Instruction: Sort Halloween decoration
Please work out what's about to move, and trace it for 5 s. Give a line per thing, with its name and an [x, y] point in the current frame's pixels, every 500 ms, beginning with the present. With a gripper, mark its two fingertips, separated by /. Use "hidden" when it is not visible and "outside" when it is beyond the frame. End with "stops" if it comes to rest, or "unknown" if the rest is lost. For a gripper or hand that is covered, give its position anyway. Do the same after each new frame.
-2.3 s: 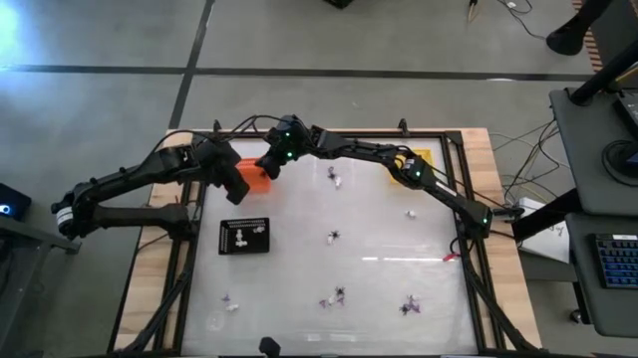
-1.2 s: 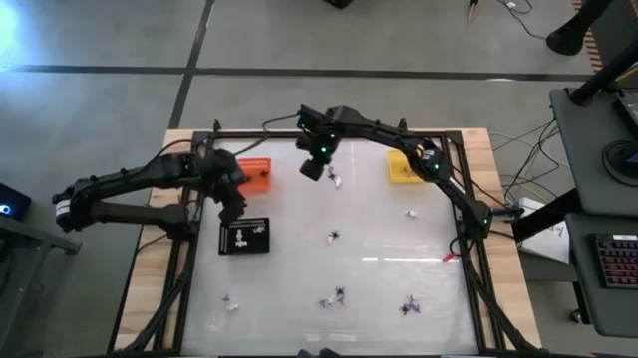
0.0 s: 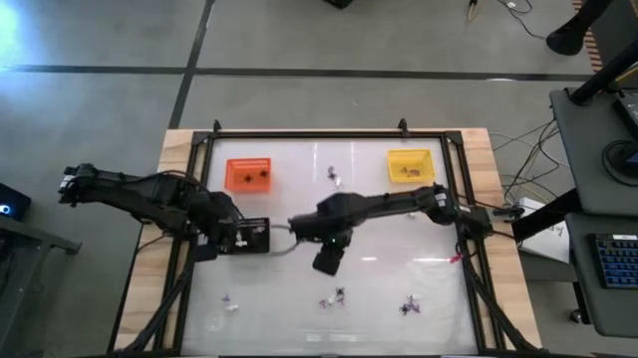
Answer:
robot's right gripper: [336, 253]/[338, 247] [340, 278]/[343, 273] [345, 300]/[348, 296] [343, 308]/[347, 302] [338, 304]/[343, 297] [339, 299]/[342, 297] [341, 301]/[342, 300] [341, 306]/[342, 304] [335, 297]/[338, 292] stops

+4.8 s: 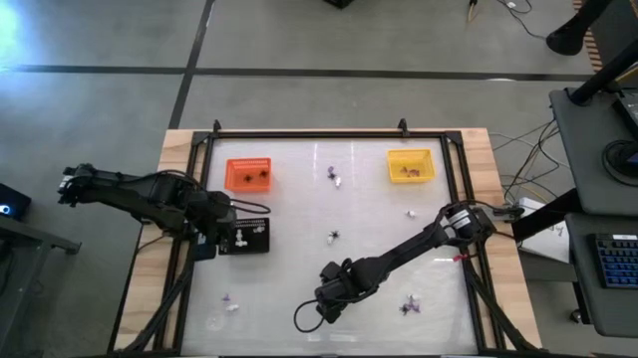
robot's left gripper: [228, 241]/[227, 246] [229, 241]/[227, 246] [229, 241]/[227, 246] [229, 238]/[228, 244] [233, 226]/[233, 231] [235, 217]/[236, 222] [235, 220]/[237, 225] [243, 221]/[245, 225] [244, 220]/[247, 225] [267, 225]/[269, 231] [290, 221]/[294, 226]
robot's right gripper: [336, 299]/[341, 294] [337, 297]/[340, 295] [338, 298]/[338, 298] [356, 273]/[356, 273] [374, 215]/[374, 215] [408, 175]/[408, 175] [416, 164]/[416, 164] [418, 163]/[418, 163] [415, 163]/[418, 159] [417, 163]/[422, 159] [411, 160]/[417, 156]

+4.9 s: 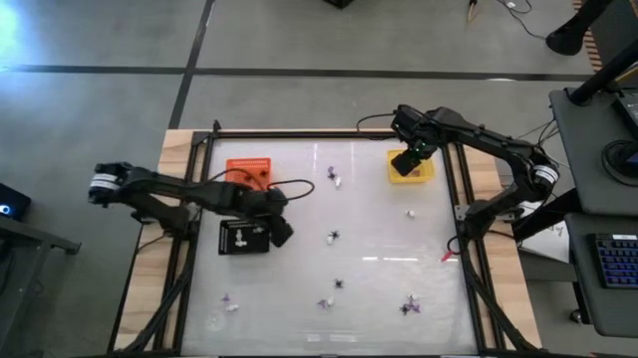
robot's left gripper: [284, 221]/[288, 226] [314, 224]/[319, 229] [320, 231]/[325, 236] [324, 235]/[330, 239] [327, 240]/[333, 243] [327, 241]/[327, 242] [316, 235]/[316, 235] [277, 227]/[277, 227] [251, 245]/[251, 245] [244, 242]/[246, 246] [242, 234]/[245, 240]
robot's right gripper: [412, 160]/[417, 156] [413, 161]/[418, 158] [410, 165]/[415, 161] [408, 165]/[413, 161] [408, 164]/[413, 160] [408, 165]/[413, 160] [407, 164]/[412, 160] [405, 164]/[410, 159] [402, 162]/[406, 157] [393, 161]/[396, 156] [371, 172]/[373, 167]

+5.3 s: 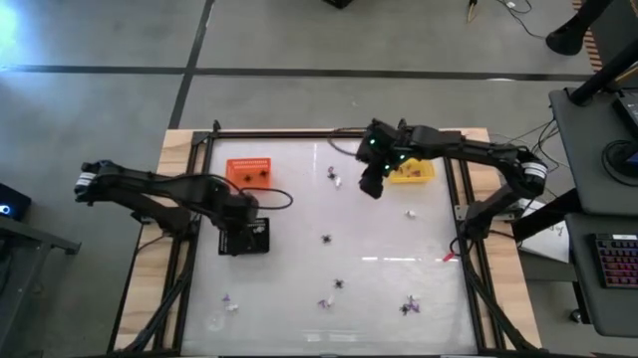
robot's left gripper: [241, 228]/[243, 233] [238, 222]/[240, 228] [238, 222]/[239, 228] [231, 221]/[233, 227] [228, 219]/[229, 225] [228, 219]/[229, 225] [227, 218]/[228, 224] [227, 200]/[229, 206] [227, 194]/[230, 199] stops
robot's right gripper: [359, 183]/[361, 178] [341, 213]/[342, 207] [331, 235]/[330, 229] [323, 241]/[323, 234] [326, 240]/[325, 234] [327, 242]/[327, 236] [320, 235]/[320, 235] [291, 207]/[291, 207] [268, 181]/[268, 181] [261, 173]/[261, 173] [258, 171]/[259, 169]

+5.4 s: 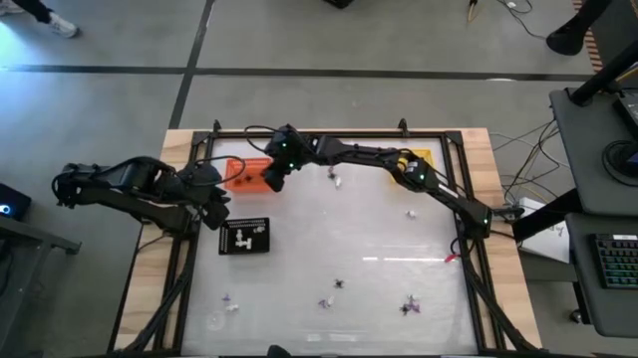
robot's left gripper: [226, 194]/[229, 199] [231, 196]/[234, 201] [230, 196]/[233, 202] [230, 200]/[232, 206] [230, 209]/[231, 215] stops
robot's right gripper: [262, 173]/[264, 170] [286, 170]/[288, 167] [309, 169]/[312, 165] [336, 181]/[338, 177] [336, 189]/[338, 185] [357, 183]/[360, 179] [396, 190]/[399, 186] [405, 204]/[408, 200] [412, 213]/[414, 210] [410, 217]/[413, 214] [412, 217]/[412, 216]

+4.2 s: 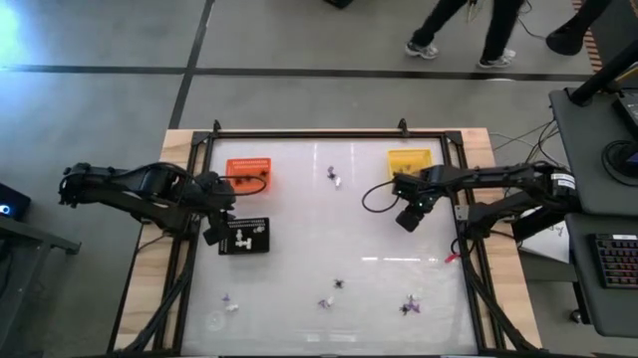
robot's left gripper: [233, 210]/[234, 217] [233, 210]/[234, 217] [233, 210]/[234, 217] [233, 216]/[233, 223] [245, 222]/[244, 228] [249, 217]/[248, 224] [250, 216]/[250, 224] [247, 211]/[247, 222] stops
robot's right gripper: [412, 215]/[415, 212] [410, 217]/[413, 214] [410, 216]/[410, 216] [381, 202]/[382, 202] [337, 204]/[337, 204] [284, 213]/[284, 213] [267, 217]/[267, 217] [266, 220]/[266, 220] [261, 231]/[261, 231] [261, 238]/[262, 238] [263, 240]/[263, 240]

